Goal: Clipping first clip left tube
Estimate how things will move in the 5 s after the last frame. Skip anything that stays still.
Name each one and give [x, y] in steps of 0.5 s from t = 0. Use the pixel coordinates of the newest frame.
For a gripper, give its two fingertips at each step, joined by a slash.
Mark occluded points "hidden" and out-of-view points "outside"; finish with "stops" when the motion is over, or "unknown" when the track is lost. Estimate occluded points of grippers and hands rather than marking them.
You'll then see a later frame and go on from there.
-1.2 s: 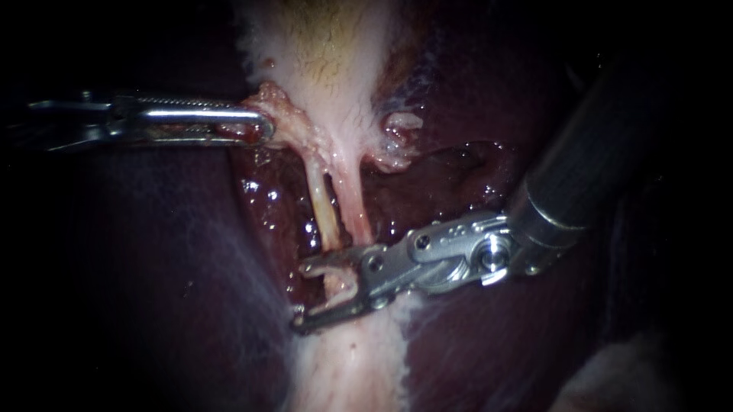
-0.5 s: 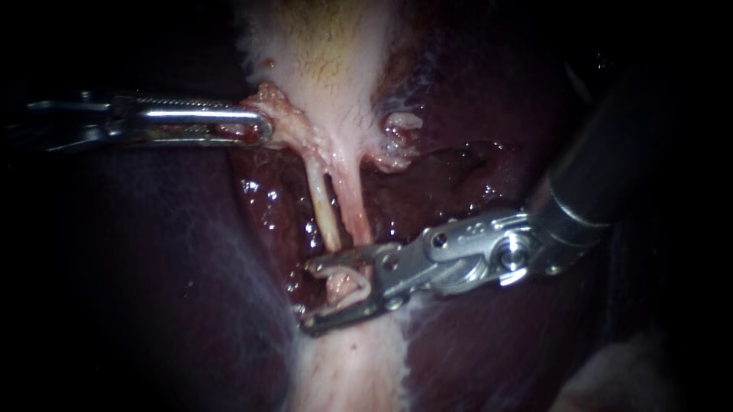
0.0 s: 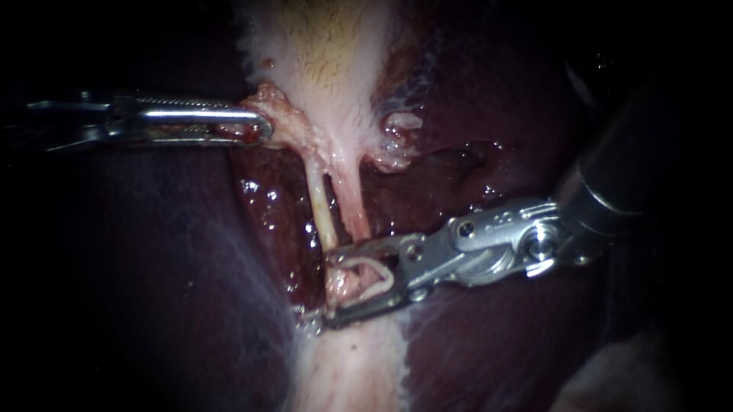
white surgical clip: [364, 282] [363, 271] [361, 260] [355, 253] [337, 257] [331, 272] [324, 294] [312, 316] [312, 308] stops
yellowish tissue tube: [324, 221] [322, 221] [321, 221] [319, 221] [320, 222] [320, 225] [315, 233] [308, 244] stops
right gripper: [328, 257]/[321, 324] [325, 248]/[322, 310] [322, 238]/[322, 296] [317, 231]/[318, 286] [304, 236]/[296, 287] [297, 253]/[289, 305] [284, 276]/[282, 331] [265, 296]/[270, 354] [265, 291]/[269, 341] [262, 299]/[264, 322] [263, 301]/[265, 313]

